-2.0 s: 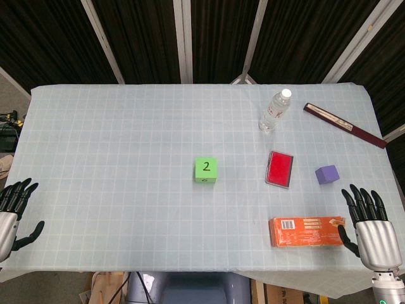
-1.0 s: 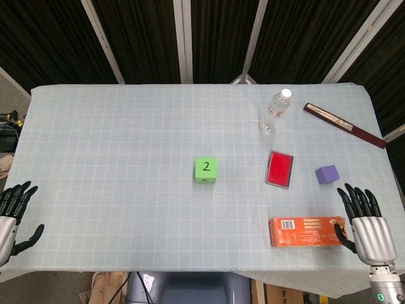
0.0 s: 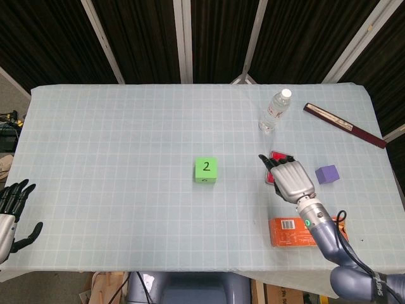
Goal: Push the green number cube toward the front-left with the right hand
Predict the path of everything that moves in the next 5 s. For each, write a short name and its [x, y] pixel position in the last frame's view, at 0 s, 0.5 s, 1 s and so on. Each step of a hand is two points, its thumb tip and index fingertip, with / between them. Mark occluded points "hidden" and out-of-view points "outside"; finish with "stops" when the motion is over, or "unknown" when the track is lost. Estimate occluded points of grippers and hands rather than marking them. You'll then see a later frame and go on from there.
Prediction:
green number cube: [206, 170] [206, 170] [206, 170] [206, 170] [206, 170] [203, 175] [202, 179] [201, 184] [200, 190] [195, 194] [193, 197]
right robot hand: [277, 189]/[259, 156] [249, 179]/[234, 148] [238, 179]/[225, 151] [230, 178]/[219, 153] [222, 177]/[213, 154] [218, 179]/[209, 160] [221, 184]/[212, 166] [222, 192]/[213, 175] [223, 201]/[212, 186] [217, 221]/[203, 206] [208, 237]/[193, 223]

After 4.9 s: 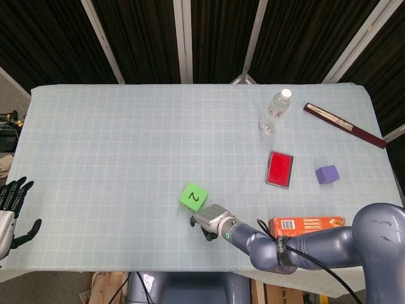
green number cube: [193, 197] [193, 197] [193, 197] [193, 197] [193, 197] [189, 197] [185, 197] [182, 197] [181, 191] stops
right robot hand: [208, 238]/[192, 225] [209, 232]/[194, 218] [226, 237]/[209, 224] [228, 229]/[211, 214] [223, 229]/[204, 210] [213, 229]/[194, 211] [201, 232]/[182, 213] [188, 233]/[168, 212] [185, 228]/[165, 204] [190, 235]/[169, 211] [226, 223]/[202, 195]

